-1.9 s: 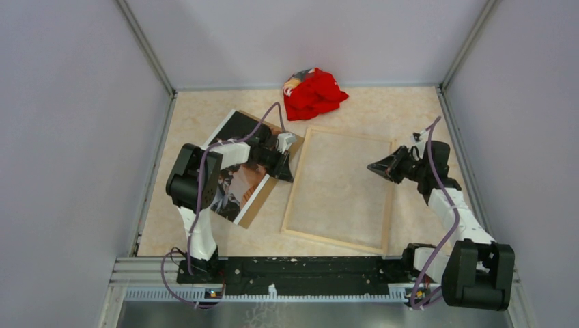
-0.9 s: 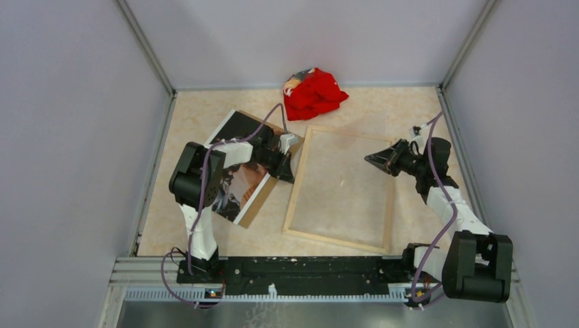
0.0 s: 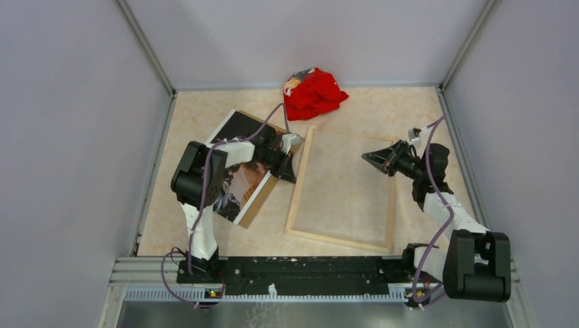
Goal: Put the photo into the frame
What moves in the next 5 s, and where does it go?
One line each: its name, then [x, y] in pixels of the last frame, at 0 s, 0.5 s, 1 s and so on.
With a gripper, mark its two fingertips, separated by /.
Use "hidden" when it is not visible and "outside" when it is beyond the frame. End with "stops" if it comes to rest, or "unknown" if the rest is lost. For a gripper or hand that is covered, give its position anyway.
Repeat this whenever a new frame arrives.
robot's right gripper: [363, 155]/[363, 155] [359, 152]/[359, 152] [358, 155]/[358, 155] [357, 158]/[357, 158] [358, 165]/[358, 165] [367, 167]/[367, 167] [370, 173]/[370, 173] [371, 168]/[371, 168] [368, 169]/[368, 169] [367, 176]/[374, 180] [366, 173]/[382, 181]

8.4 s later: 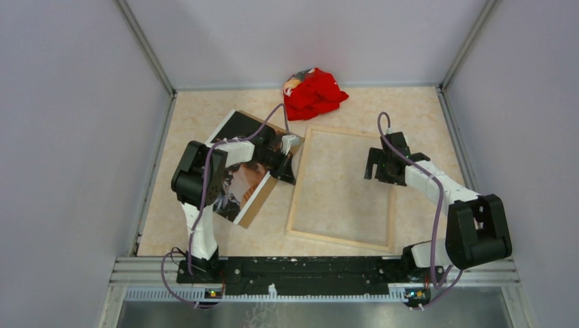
robot's right gripper: [368, 177]/[391, 181] [371, 175]/[393, 180] [374, 179]/[393, 185] [375, 179]/[392, 183] [374, 180]/[390, 184] [348, 183]/[364, 187] [372, 182]/[380, 185] [373, 194]/[379, 196] [381, 168]/[388, 170] [387, 155]/[393, 158] [385, 152]/[390, 154]

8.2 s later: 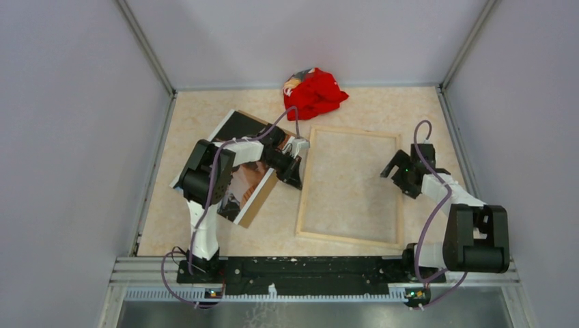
wooden picture frame: [352, 186] [348, 178] [339, 163] [316, 158] [290, 156] [277, 153] [275, 148] [275, 150] [275, 152] [286, 153] [304, 155]
clear plastic sheet: [352, 186] [348, 178] [339, 163] [322, 158] [306, 156] [313, 176] [337, 211] [349, 212] [360, 212] stops
robot's left gripper: [302, 188]/[302, 188] [299, 188]/[299, 188] [299, 188]/[299, 188] [301, 188]/[301, 188] [302, 188]/[302, 188] [291, 169]/[291, 169] [293, 167]/[293, 167] [292, 174]/[292, 174] [293, 169]/[293, 169] [295, 162]/[295, 162] [297, 156]/[297, 156]
robot's right gripper: [381, 176]/[400, 190] [385, 155]/[398, 169] [372, 129]/[375, 137] [347, 131]/[344, 137] [314, 147]/[316, 159] [310, 152]/[318, 162] [316, 152]/[332, 162] [338, 192]/[357, 201] [316, 200]/[338, 201] [287, 142]/[305, 147] [280, 146]/[297, 152]

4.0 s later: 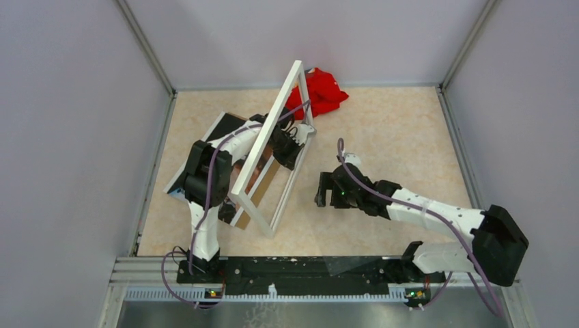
wooden picture frame: [275, 152] [287, 153] [305, 155] [326, 160] [349, 161] [342, 144] [338, 132] [340, 130] [344, 126] [350, 124] [355, 123]
robot's left gripper: [293, 169]/[293, 169] [296, 162]/[296, 162] [297, 156]/[297, 156] [293, 151]/[297, 155] [275, 127]/[286, 138] [291, 120]/[299, 142] [310, 167]/[310, 188] [316, 165]/[314, 187] [317, 165]/[314, 189] [324, 180]/[320, 196] [326, 187]/[323, 194]
robot's right gripper: [316, 199]/[338, 199] [286, 143]/[304, 147] [280, 146]/[297, 153] [310, 162]/[313, 165] [340, 169]/[344, 173] [328, 151]/[332, 154] [324, 143]/[327, 145] [325, 141]/[328, 142] [328, 138]/[332, 139] [323, 129]/[326, 130] [323, 124]/[325, 125]

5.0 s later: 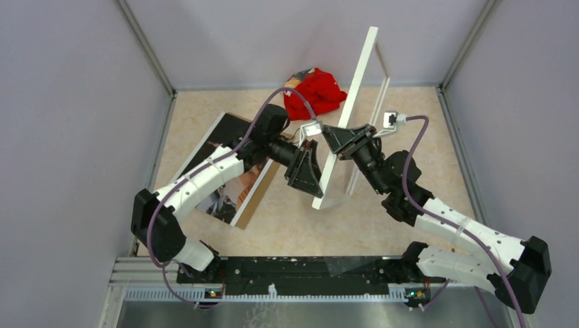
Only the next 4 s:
wooden picture frame: [356, 123] [353, 122] [351, 121] [347, 118] [343, 116] [322, 124] [304, 135] [307, 131] [312, 128]
robot's left gripper: [326, 186]/[323, 194] [326, 176]/[322, 182] [324, 181]/[322, 181] [313, 144]/[313, 146] [291, 149]/[291, 154] [272, 156]/[271, 162] [269, 165]/[267, 170] [265, 167]/[263, 173] [268, 162]/[265, 168]
robot's right gripper: [322, 125]/[325, 125] [317, 124]/[319, 125] [312, 122]/[314, 123] [332, 129]/[344, 128] [339, 164]/[353, 145] [325, 180]/[342, 159] [316, 196]/[326, 170] [305, 195]/[312, 171] [305, 184]/[307, 179]

